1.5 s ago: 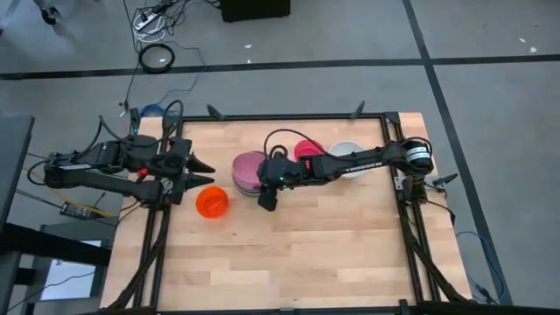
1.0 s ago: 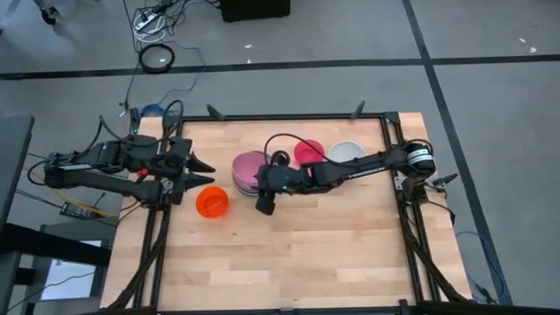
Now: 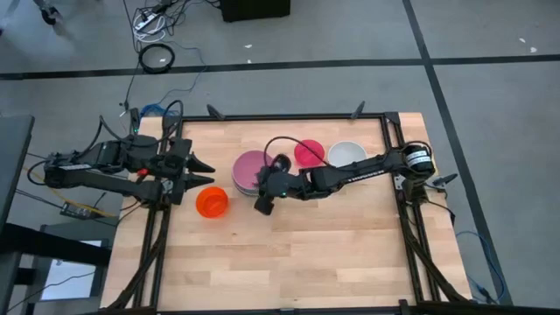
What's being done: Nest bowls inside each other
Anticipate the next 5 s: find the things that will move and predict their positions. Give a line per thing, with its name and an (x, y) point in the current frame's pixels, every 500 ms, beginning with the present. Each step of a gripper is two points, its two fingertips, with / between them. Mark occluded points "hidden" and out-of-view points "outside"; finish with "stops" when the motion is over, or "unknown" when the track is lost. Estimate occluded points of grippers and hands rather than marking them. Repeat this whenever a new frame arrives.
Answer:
white bowl: (347, 159) (347, 159) (347, 159) (348, 160) (343, 160) (306, 153) (263, 153) (258, 163) (256, 168) stops
robot's right gripper: (252, 183)/(256, 175) (331, 164)/(338, 159) (332, 175)/(338, 169) (333, 175)/(339, 170) (334, 175)/(334, 175) (287, 172)/(287, 172) (251, 176)/(251, 176) (252, 185)/(252, 185) (254, 192)/(255, 185) (255, 194)/(257, 185) (256, 188)/(258, 179)

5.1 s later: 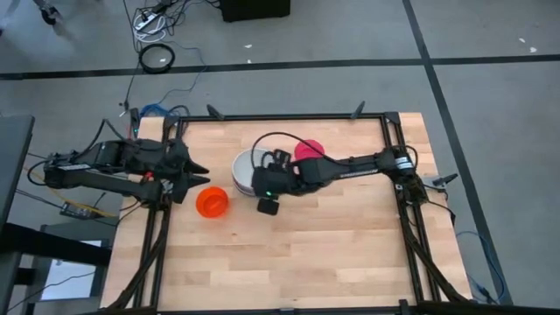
orange bowl: (212, 202) (212, 202) (212, 202) (212, 202) (212, 202) (212, 202) (216, 204) (220, 193) (237, 172) (249, 166) (254, 167)
robot's left gripper: (209, 171)/(210, 180) (197, 186)/(199, 194) (198, 192)/(201, 199) (197, 188)/(203, 194) (197, 190)/(203, 196) (201, 192)/(206, 197) (207, 195)/(207, 195) (211, 182)/(211, 182) (233, 157)/(233, 157) (244, 149)/(244, 149) (248, 151)/(249, 154)
robot's right gripper: (259, 185)/(262, 176) (310, 177)/(315, 168) (316, 192)/(322, 182) stops

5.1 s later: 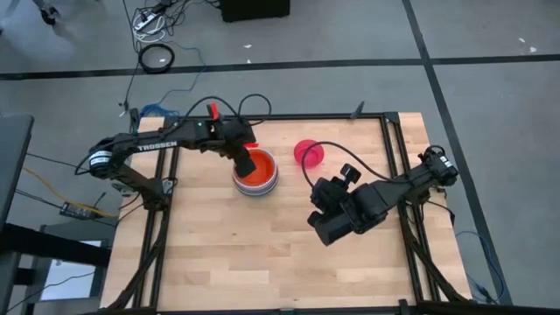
small pink bowl: (309, 154) (309, 154) (309, 154) (309, 154) (309, 154) (309, 154) (310, 154) (304, 155) (283, 157) (262, 158) (258, 165)
robot's left gripper: (248, 152)/(250, 156) (252, 155)/(255, 163) (230, 153)/(232, 162) (218, 157)/(219, 166) (222, 162)/(225, 171) stops
robot's right gripper: (317, 192)/(322, 185) (319, 182)/(324, 175) (309, 162)/(314, 157) (303, 161)/(306, 157) (300, 166)/(306, 159) (299, 168)/(304, 161) (302, 167)/(304, 165) (297, 167)/(297, 167) (274, 166)/(274, 166) (254, 177)/(254, 177) (250, 180)/(250, 180)

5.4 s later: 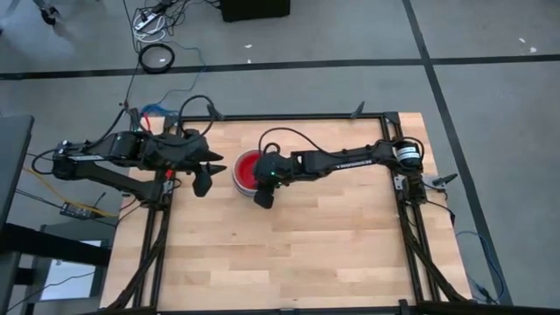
robot's left gripper: (223, 158)/(226, 167) (226, 155)/(228, 165) (187, 147)/(182, 161) (122, 134)/(115, 147) (130, 129)/(127, 143) (134, 124)/(135, 136) (124, 138)/(122, 149) (151, 152)/(149, 163) (184, 168)/(182, 179) (203, 174)/(202, 184) (218, 182)/(216, 191)
robot's right gripper: (252, 188)/(254, 182) (254, 186)/(256, 177) (314, 185)/(311, 170) (403, 142)/(399, 127) (385, 148)/(381, 132) (351, 134)/(348, 120) (389, 139)/(385, 126) (383, 158)/(381, 147) (375, 166)/(372, 156) (360, 174)/(358, 164) (354, 178)/(352, 169)

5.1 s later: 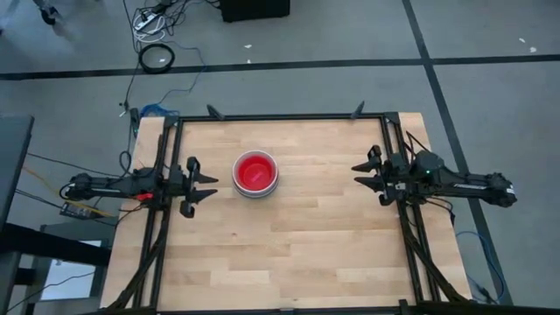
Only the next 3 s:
robot's right gripper: (354, 178)/(352, 169) (349, 185)/(347, 176) (345, 185)/(344, 176) stops

